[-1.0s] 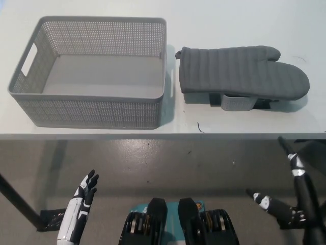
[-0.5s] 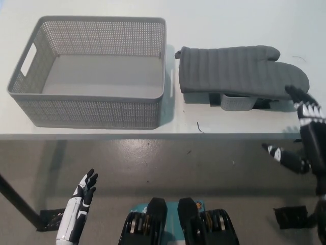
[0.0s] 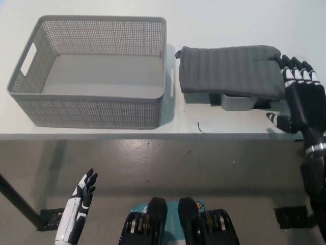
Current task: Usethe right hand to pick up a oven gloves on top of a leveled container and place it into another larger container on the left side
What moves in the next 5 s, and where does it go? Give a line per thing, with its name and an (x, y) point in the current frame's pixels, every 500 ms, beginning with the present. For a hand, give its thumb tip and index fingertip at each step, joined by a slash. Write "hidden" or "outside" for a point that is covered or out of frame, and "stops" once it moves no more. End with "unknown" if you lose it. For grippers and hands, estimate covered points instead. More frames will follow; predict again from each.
gray quilted oven glove: (241, 72) (241, 72) (241, 71) (240, 67) (242, 65) (242, 19) (232, 3) (137, 7) (95, 22) (105, 66) (107, 70)
left robot hand: (91, 193)/(92, 169) (92, 195)/(93, 169) (93, 196)/(94, 170) (93, 196)/(95, 171) (93, 197)/(94, 171) (93, 196)/(94, 171) (94, 197)/(96, 171) (96, 198)/(98, 172) (100, 202)/(103, 176) (101, 207)/(104, 182) (102, 217)/(104, 193)
right robot hand: (267, 114)/(276, 58) (268, 120)/(268, 65) (265, 113)/(264, 64) (268, 100)/(265, 71) (270, 99)/(267, 72) (277, 44)/(272, 8) (252, 10)/(253, 0) (183, 21)/(179, 0) (145, 38)/(129, 0) (136, 54)/(136, 10) (147, 73)/(166, 26)

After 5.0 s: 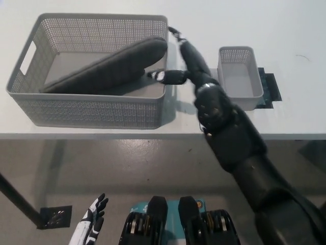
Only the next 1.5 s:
left robot hand: (102, 218)/(104, 193) (103, 224)/(104, 201) (105, 223)/(106, 202) (110, 220)/(112, 199)
right robot hand: (148, 75)/(169, 28) (242, 119)/(271, 80) (293, 198)/(314, 178) (270, 223)/(271, 205)

